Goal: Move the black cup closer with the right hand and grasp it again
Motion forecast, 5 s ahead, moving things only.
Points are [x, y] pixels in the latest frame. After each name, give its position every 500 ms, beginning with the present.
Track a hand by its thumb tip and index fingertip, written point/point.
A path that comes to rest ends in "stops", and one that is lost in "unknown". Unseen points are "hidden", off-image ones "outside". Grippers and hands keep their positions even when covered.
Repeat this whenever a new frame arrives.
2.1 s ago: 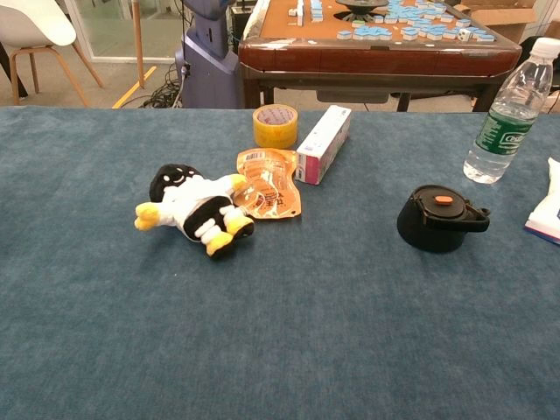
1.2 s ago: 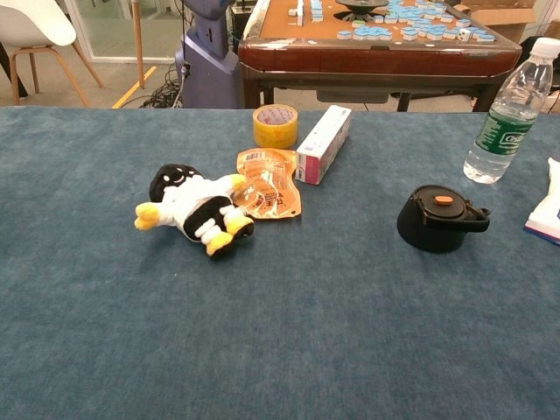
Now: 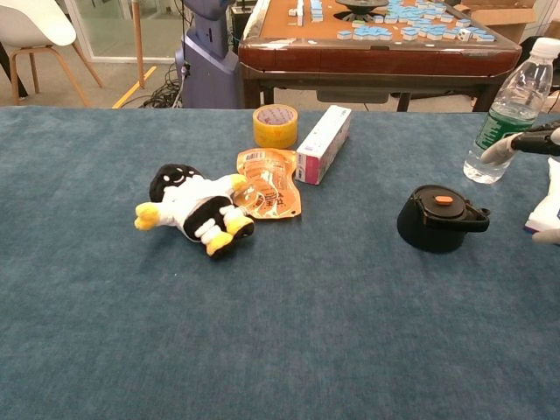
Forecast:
black teapot with orange lid knob: [437, 219] [437, 219] [429, 219] [417, 224] [417, 224] [417, 224] [439, 215] [456, 214] [476, 211] [485, 211] [487, 212]
right robot hand: [533, 237]/[482, 159] [506, 226]/[459, 158] [462, 227]/[414, 160] [409, 241]/[360, 168] [391, 264]/[335, 189] [405, 278]/[352, 217] [427, 256]/[382, 199] [447, 237]/[404, 178] [491, 218]/[449, 159] [522, 207]/[480, 148] [536, 200]/[497, 142]

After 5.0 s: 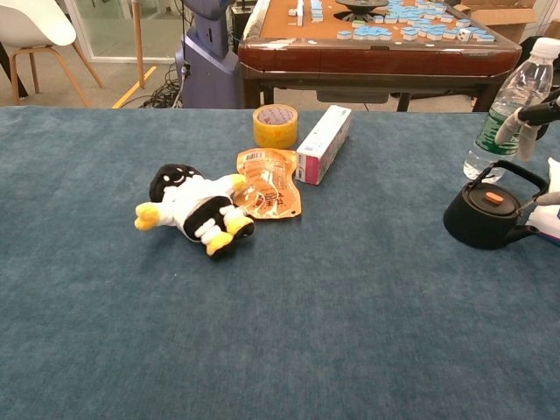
black teapot with orange lid knob: [487, 212] [487, 212] [487, 212] [494, 224] [494, 226] [494, 226] [496, 234] [497, 255] [493, 274] stops
right robot hand: [536, 200]/[497, 142] [519, 208]/[473, 150] [520, 213]/[475, 160] [535, 226]/[493, 171] [558, 227]/[515, 172] [532, 226]/[488, 170] [546, 243]/[497, 185] [558, 269]/[516, 208] [558, 297]/[531, 235] [558, 315]/[538, 258] [558, 322]/[532, 274]

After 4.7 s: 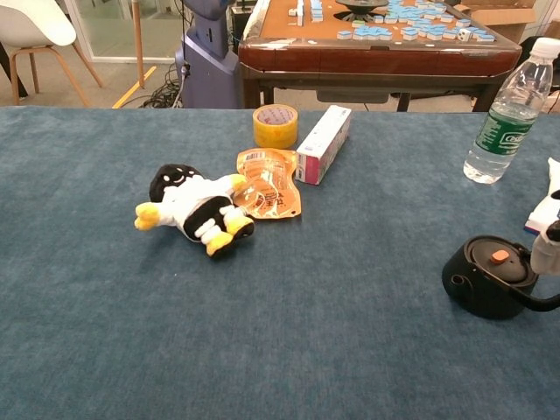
black teapot with orange lid knob: [493, 277] [493, 277] [493, 277] [493, 277] [493, 277] [493, 277] [492, 280] [492, 281] [490, 281] [485, 258] [485, 241]
right robot hand: [558, 321]/[536, 270] [558, 322]/[528, 276] [558, 320]/[528, 275] [558, 317]/[528, 271] [558, 323]/[529, 278] [558, 330]/[531, 287] [558, 344]/[544, 306] [558, 358]/[555, 329] [546, 346]/[558, 300] [505, 287]/[550, 239] [462, 233]/[544, 186]

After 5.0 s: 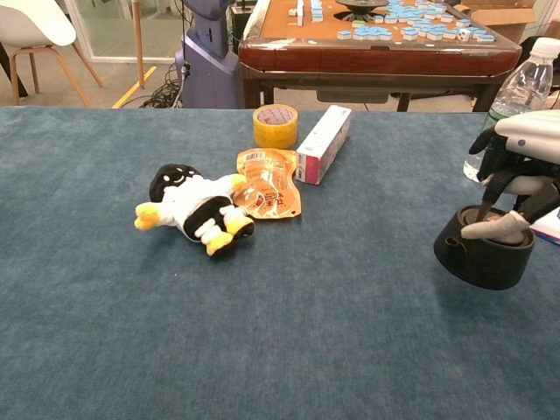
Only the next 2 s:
black teapot with orange lid knob: [485, 241] [489, 224] [491, 211] [498, 215] [500, 218]
right robot hand: [462, 233]/[544, 186] [458, 188]/[541, 167] [454, 154]/[538, 153] [458, 166]/[539, 159] [460, 173]/[540, 165]

